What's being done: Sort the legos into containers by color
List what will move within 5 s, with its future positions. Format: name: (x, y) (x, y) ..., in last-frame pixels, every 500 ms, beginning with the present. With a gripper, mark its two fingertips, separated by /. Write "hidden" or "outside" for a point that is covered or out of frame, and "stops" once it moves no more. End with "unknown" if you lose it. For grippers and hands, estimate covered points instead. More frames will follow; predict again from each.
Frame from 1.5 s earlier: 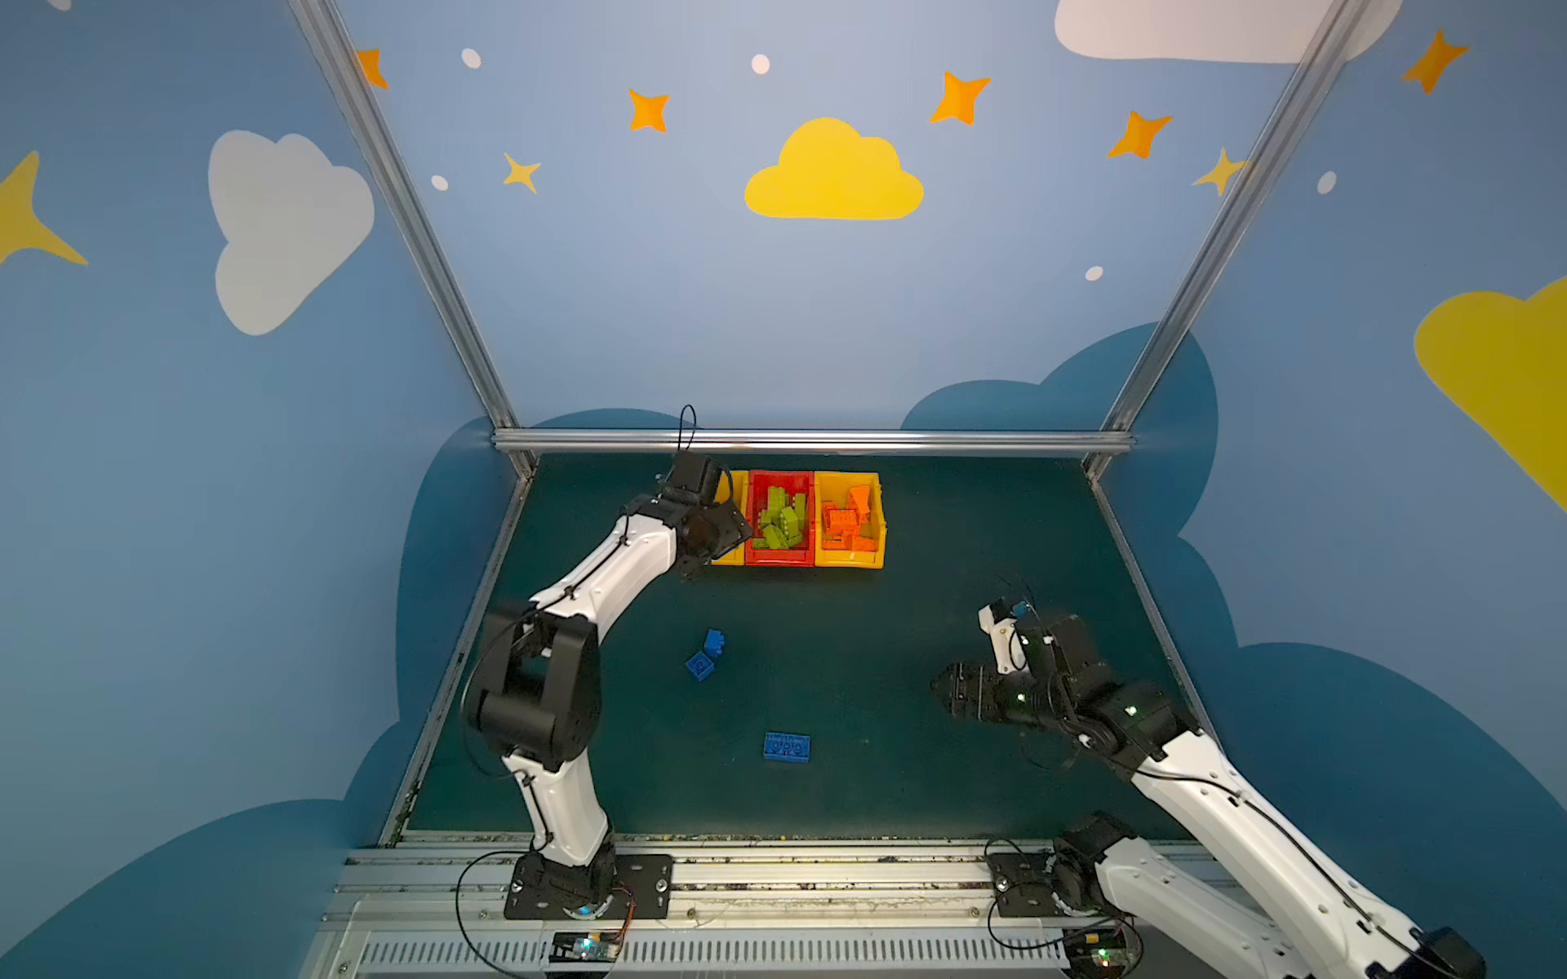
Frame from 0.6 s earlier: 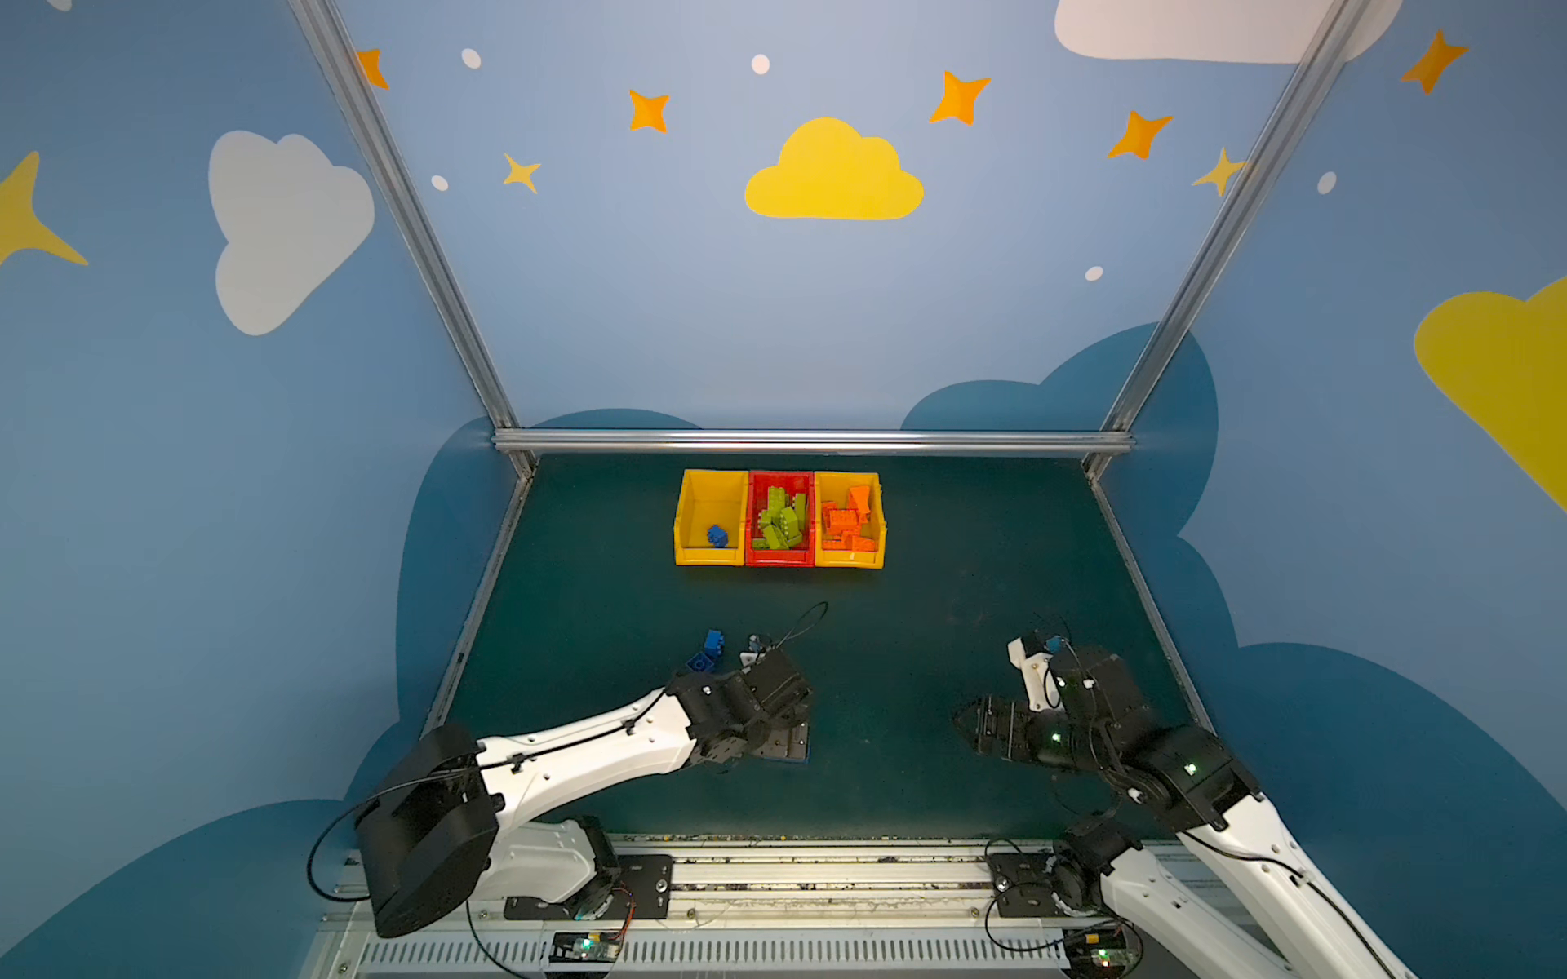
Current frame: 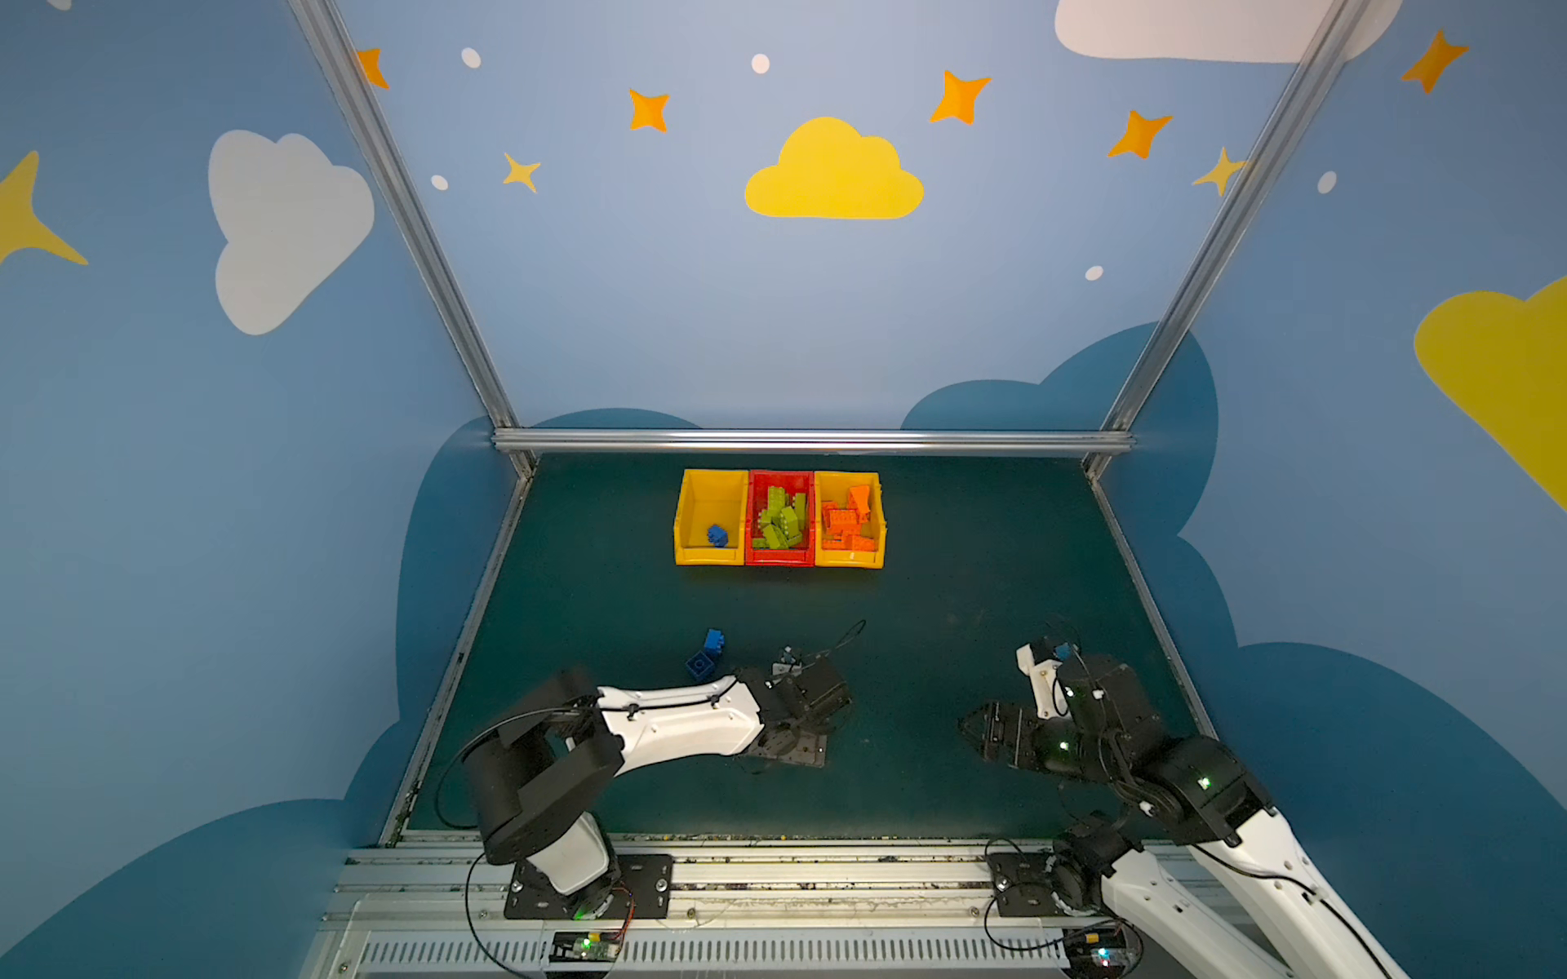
left gripper: (766, 754)/(810, 759) (751, 663)/(790, 662) (735, 573)/(769, 565) (708, 521)/(742, 513) (696, 543)/(742, 535) (685, 632)/(739, 627) (685, 664)/(737, 661) (688, 654)/(740, 652) (695, 647)/(736, 645) (700, 644)/(728, 640) (702, 611)/(732, 606)
right gripper: (965, 739)/(967, 715) (960, 733)/(962, 709) (955, 727)/(957, 702) (947, 719)/(949, 694) (948, 719)/(950, 694) (958, 738)/(962, 714) (959, 752)/(964, 729) (950, 745)/(954, 723) (940, 736)/(945, 714) (935, 732)/(940, 710) (932, 723)/(937, 701)

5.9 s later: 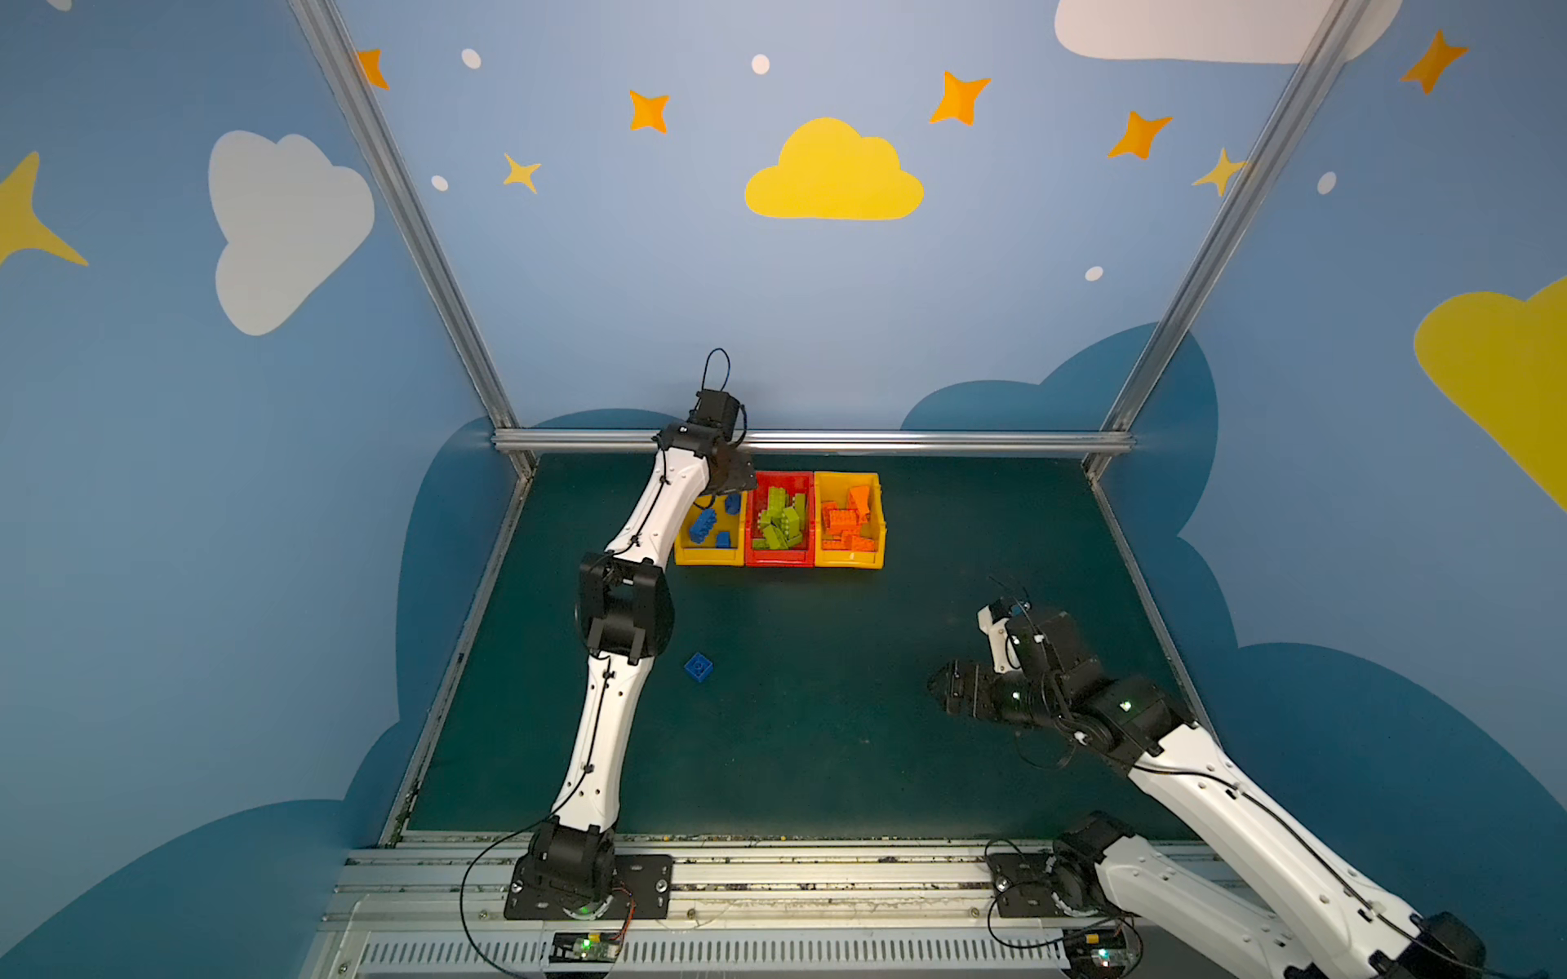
square blue lego brick: (700, 666) (700, 666) hidden hidden hidden hidden hidden hidden hidden hidden (725, 524)
left gripper: (708, 494)/(749, 487) (703, 548)/(757, 541) (690, 676)/(742, 656) (676, 700)/(735, 665) (672, 706)/(733, 659) (678, 694)/(727, 653) (690, 682)/(724, 652) (701, 667)/(728, 643) (713, 573)/(739, 552) (712, 519)/(742, 496) (686, 560)/(730, 538)
right gripper: (930, 698)/(933, 676) (935, 707)/(938, 685) (933, 742)/(935, 720) (923, 750)/(923, 728) (916, 753)/(916, 731) (911, 751)/(911, 729) (909, 751)/(909, 729) (911, 749)/(911, 727) (919, 736)/(919, 714) (929, 721)/(930, 699) (944, 719)/(946, 693)

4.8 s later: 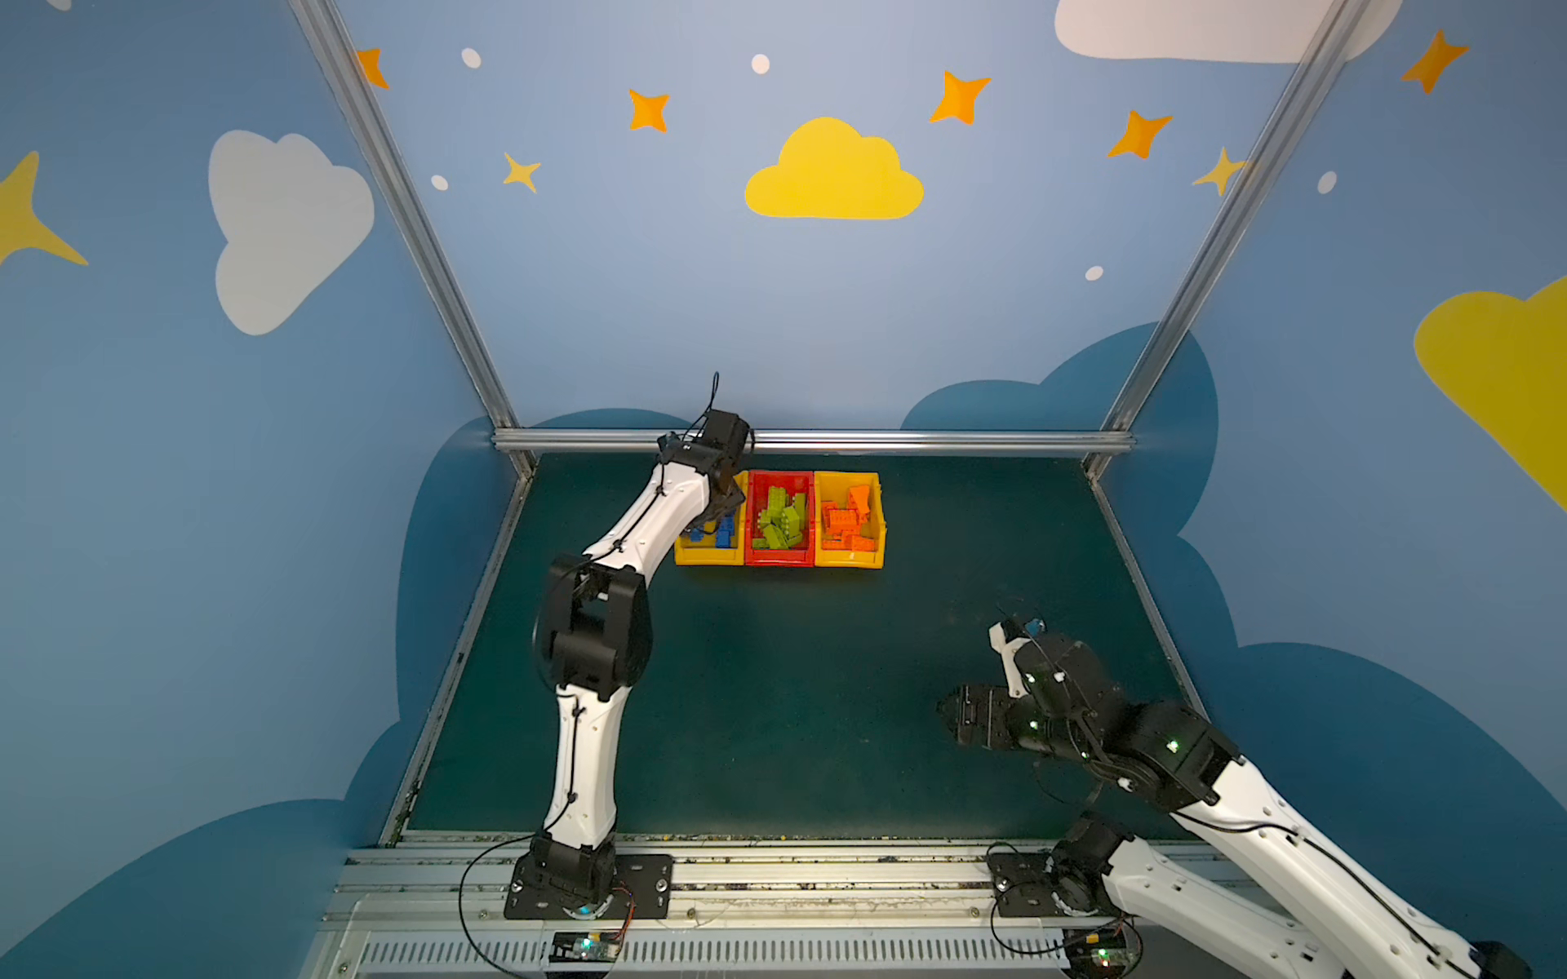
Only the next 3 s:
left gripper: (705, 526)/(742, 499) (658, 610)/(713, 595) (595, 622)/(688, 625) (567, 618)/(659, 609) (551, 629)/(637, 602) stops
right gripper: (938, 722)/(940, 700) (954, 714)/(954, 682) (972, 672)/(972, 639) (996, 643)/(995, 614) (987, 636)/(980, 604) stops

